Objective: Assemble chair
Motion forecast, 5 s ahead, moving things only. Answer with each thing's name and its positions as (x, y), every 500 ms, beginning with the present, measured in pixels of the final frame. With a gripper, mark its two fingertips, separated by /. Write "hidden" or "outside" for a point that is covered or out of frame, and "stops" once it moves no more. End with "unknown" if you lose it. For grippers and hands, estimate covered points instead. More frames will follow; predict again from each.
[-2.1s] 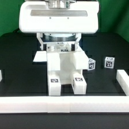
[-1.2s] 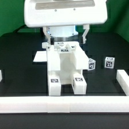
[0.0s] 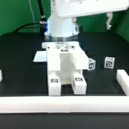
white cube nut with tags: (109, 63) (109, 63) (109, 63) (109, 63) (109, 63) (109, 63) (109, 63) (110, 61) (110, 50) (105, 38) (103, 37)
gripper: (85, 32)/(107, 30) (95, 36)/(116, 35) (99, 40)/(120, 39) (102, 50)/(122, 50) (102, 53)/(121, 54) (104, 61)/(123, 62) (108, 62)/(117, 62) (106, 62)/(114, 63) (106, 50)/(115, 50) (100, 39)/(109, 38) (98, 37)/(108, 36)

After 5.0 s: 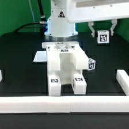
white cube nut with tags: (103, 37) (96, 31) (85, 34) (80, 36) (80, 38) (80, 39) (79, 40) (78, 40) (78, 40) (77, 41) (77, 43)
gripper: (98, 37)/(108, 36) (92, 32)/(103, 31) (77, 34)/(87, 33) (74, 35)/(84, 34) (74, 38)/(84, 37) (73, 39)/(83, 38) (72, 39)/(82, 39) (72, 39)/(82, 39) (71, 39)/(81, 38) (70, 40)/(80, 40) (70, 42)/(81, 42)

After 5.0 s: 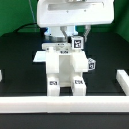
gripper: (70, 42)/(81, 42) (70, 42)/(81, 42) (70, 42)/(81, 42) (71, 42)/(81, 42) (73, 43)/(84, 43) (73, 43)/(84, 43) (73, 43)/(84, 43) (74, 43)/(84, 43) (75, 43)/(85, 43) (78, 43)/(86, 43) (75, 42)/(89, 44)

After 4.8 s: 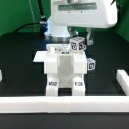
white toy chair: (66, 69) (66, 69) (66, 69) (66, 69) (66, 69) (63, 70) (63, 70) (63, 70) (64, 70) stops
gripper: (77, 42)/(87, 44) (72, 43)/(91, 45) (69, 44)/(93, 44) (63, 45)/(87, 43) (63, 45)/(86, 43) (70, 44)/(81, 43) (70, 44)/(81, 43) (71, 44)/(82, 44) (72, 44)/(82, 44) (72, 43)/(85, 45) (68, 44)/(91, 44)

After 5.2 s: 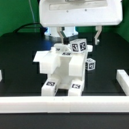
white cube nut with tags: (79, 46) (79, 46) (79, 46) (79, 46) (80, 46) (80, 46) (82, 47) stops
white toy chair: (65, 70) (65, 70) (65, 70) (65, 70) (65, 70) (66, 70) (68, 70) stops
gripper: (68, 44)/(92, 44) (67, 45)/(92, 44) (67, 45)/(90, 43) (73, 45)/(85, 44) (74, 45)/(84, 44) (75, 45)/(86, 45) (78, 45)/(87, 46) (73, 44)/(93, 46) (70, 45)/(96, 46) (70, 47)/(94, 46) (70, 47)/(91, 45)

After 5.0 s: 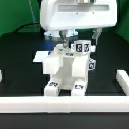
gripper: (70, 47)/(91, 45) (75, 47)/(85, 46) (75, 47)/(86, 46) (76, 46)/(87, 47) (78, 46)/(87, 47) (70, 46)/(94, 47) (68, 47)/(93, 47) (68, 48)/(90, 46) (73, 48)/(85, 47) (74, 48)/(85, 47) (75, 47)/(87, 48)

